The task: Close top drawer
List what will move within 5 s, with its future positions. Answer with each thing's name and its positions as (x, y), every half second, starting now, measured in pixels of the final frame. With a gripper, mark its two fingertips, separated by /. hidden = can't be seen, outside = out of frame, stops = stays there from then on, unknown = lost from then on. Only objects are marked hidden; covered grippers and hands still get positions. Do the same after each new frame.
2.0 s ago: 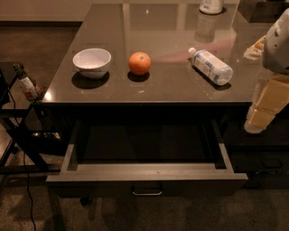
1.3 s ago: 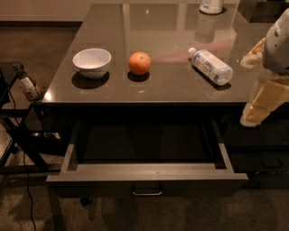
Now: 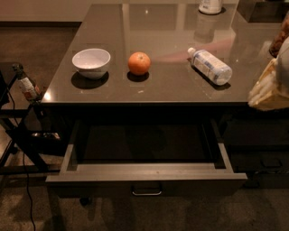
robot gripper: (251, 95)/(251, 103) (250, 123)/(250, 131) (245, 136)/(245, 143) (238, 149)/(238, 156) (227, 174)/(227, 182) (217, 191)/(217, 199) (214, 199)/(213, 207) (208, 196)/(207, 204) (204, 194)/(203, 201) (201, 191)/(200, 199) (200, 190)/(199, 198)

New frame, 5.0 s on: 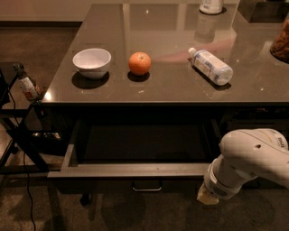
dark metal drawer: (147, 156) (147, 156) (147, 153) (146, 148) (146, 143) stops
robot gripper: (200, 190)/(199, 198) (202, 184)/(198, 209) (203, 182)/(198, 212) (202, 182)/(198, 211) (202, 182)/(198, 211) (201, 186)/(198, 204) (200, 190)/(199, 198) (199, 182)/(198, 189) (201, 171)/(200, 178) (203, 164)/(202, 170) (204, 157)/(202, 164)

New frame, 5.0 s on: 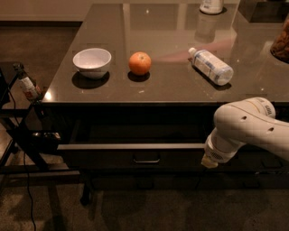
dark metal drawer: (146, 141) (146, 141) (146, 141) (145, 132) stops
robot gripper: (204, 157)/(202, 164) (203, 156)/(201, 167) (202, 150)/(200, 175) (205, 139)/(198, 184) (205, 142)/(199, 181) (205, 149)/(201, 172) (204, 157)/(203, 162) (202, 149)/(201, 154) (202, 144)/(201, 149) (201, 140)/(201, 148) (200, 140)/(199, 152)

